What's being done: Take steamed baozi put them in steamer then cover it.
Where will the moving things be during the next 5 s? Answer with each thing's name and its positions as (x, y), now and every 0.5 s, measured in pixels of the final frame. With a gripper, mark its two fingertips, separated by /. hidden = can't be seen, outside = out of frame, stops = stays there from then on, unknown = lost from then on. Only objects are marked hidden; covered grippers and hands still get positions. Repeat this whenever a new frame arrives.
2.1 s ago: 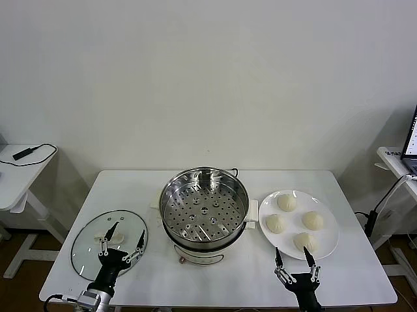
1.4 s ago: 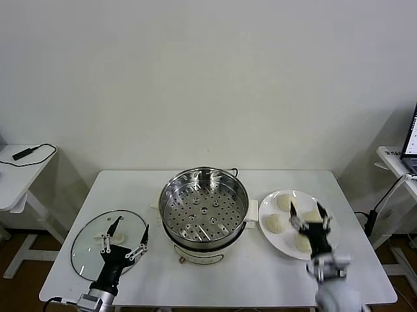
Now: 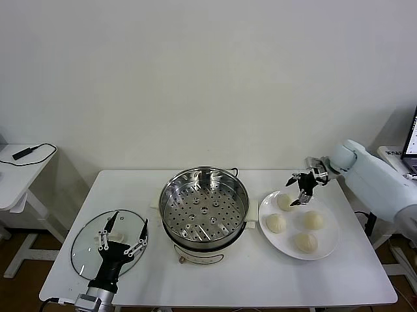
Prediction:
white steamed baozi: (286, 202) (286, 202) (287, 201) (282, 189) (246, 157) (215, 177) (204, 190) (203, 194) stops
robot's left gripper: (116, 210)/(147, 217) (114, 210)/(145, 217) (113, 209)/(144, 216) (113, 207)/(144, 214) stops
robot's right gripper: (290, 186)/(295, 206) (290, 189)/(296, 208) (290, 194)/(295, 208) (278, 168)/(286, 183) (230, 149)/(247, 160) (203, 176)/(222, 181) (196, 187)/(215, 191) (194, 185)/(218, 191) (241, 160)/(261, 177) (283, 190)/(293, 212) (281, 208)/(288, 229)

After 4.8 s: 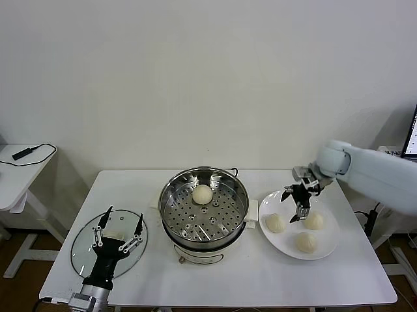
white steamed baozi: (276, 223) (276, 223) (276, 223) (279, 216) (256, 175) (208, 180) (191, 199) (180, 212) stops
robot's right gripper: (284, 203)/(291, 224) (277, 211)/(284, 232) (275, 213)/(280, 231) (279, 203)/(284, 218) (246, 164)/(253, 180) (198, 176)/(205, 193) (181, 196)/(189, 213) (178, 204)/(186, 221) (178, 198)/(188, 221) (229, 172)/(240, 195) (298, 200)/(312, 224)

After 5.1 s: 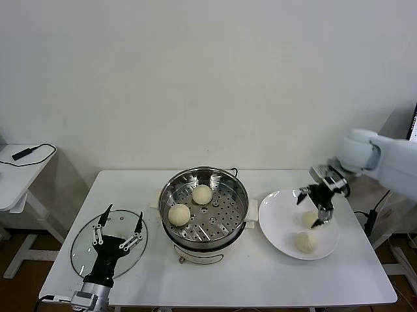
white steamed baozi: (306, 242) (306, 242) (306, 242) (304, 240) (277, 201) (229, 194) (211, 217) (210, 228) stops
robot's right gripper: (304, 208)/(317, 232) (310, 225)/(321, 249) (306, 230)/(317, 253) (304, 228)/(312, 246) (269, 178)/(281, 194) (217, 189)/(236, 197) (203, 216)/(223, 216) (201, 228)/(222, 225) (200, 222)/(226, 219) (233, 180)/(257, 195) (298, 181)/(308, 203)

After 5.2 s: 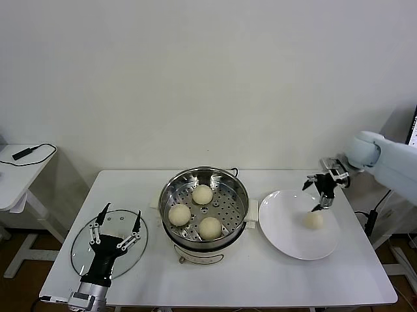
white steamed baozi: (313, 220) (313, 220) (313, 220) (311, 211) (268, 197) (233, 189) (230, 201) (230, 203) stops
robot's left gripper: (107, 202)/(140, 209) (106, 204)/(138, 211) (106, 204)/(138, 211) (107, 202)/(139, 209) (109, 200)/(140, 208) (109, 199)/(140, 207) (108, 199)/(139, 207) (106, 200)/(138, 207) (106, 199)/(138, 207) (102, 196)/(135, 203) (104, 194)/(136, 201)
robot's right gripper: (308, 190)/(316, 212) (316, 204)/(321, 225) (313, 210)/(317, 228) (309, 199)/(313, 215) (261, 166)/(268, 183) (229, 182)/(237, 200) (229, 192)/(237, 209) (229, 193)/(238, 211) (225, 190)/(235, 212) (192, 155)/(194, 182) (223, 97)/(200, 117)

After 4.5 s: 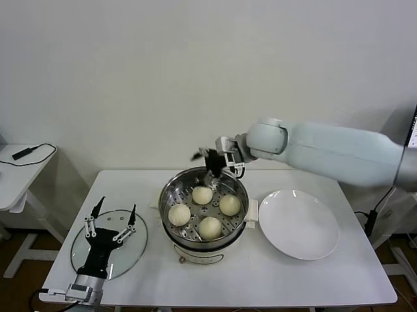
glass lid with white handle: (109, 245) (109, 245) (109, 245) (109, 245) (109, 245) (109, 245) (109, 245) (109, 245) (109, 245) (113, 232) (119, 200)
robot's left gripper: (102, 196)/(135, 203) (104, 194)/(136, 201) (99, 195)/(130, 205) (95, 216)/(116, 229) (98, 226)/(109, 240) (101, 222)/(109, 236) (104, 217)/(112, 231) (105, 213)/(111, 225) (109, 220)/(111, 224) (102, 211)/(104, 213) (90, 175)/(93, 177)
robot's right gripper: (192, 155)/(194, 182) (223, 97)/(200, 117) (306, 135)/(278, 136) (327, 187)/(298, 185) (329, 204)/(301, 202) (325, 210)/(297, 208) (319, 213)/(291, 211) (320, 213)/(292, 211) (321, 212)/(293, 210) (320, 211)/(292, 210) (320, 208)/(291, 207)

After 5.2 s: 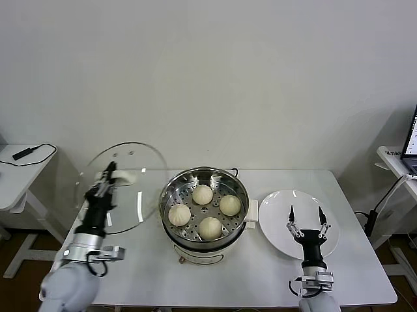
glass lid with white handle: (121, 188) (184, 189) (201, 200) (205, 203) stops
robot's left gripper: (109, 161)/(112, 163) (176, 158)/(178, 161) (202, 168)/(202, 171) (208, 173)/(208, 176) (206, 174)/(206, 177) (206, 176)/(206, 178) (204, 174)/(204, 180) (202, 173)/(203, 187) (195, 174)/(200, 195) (149, 148)/(169, 167) (122, 165)/(148, 174)

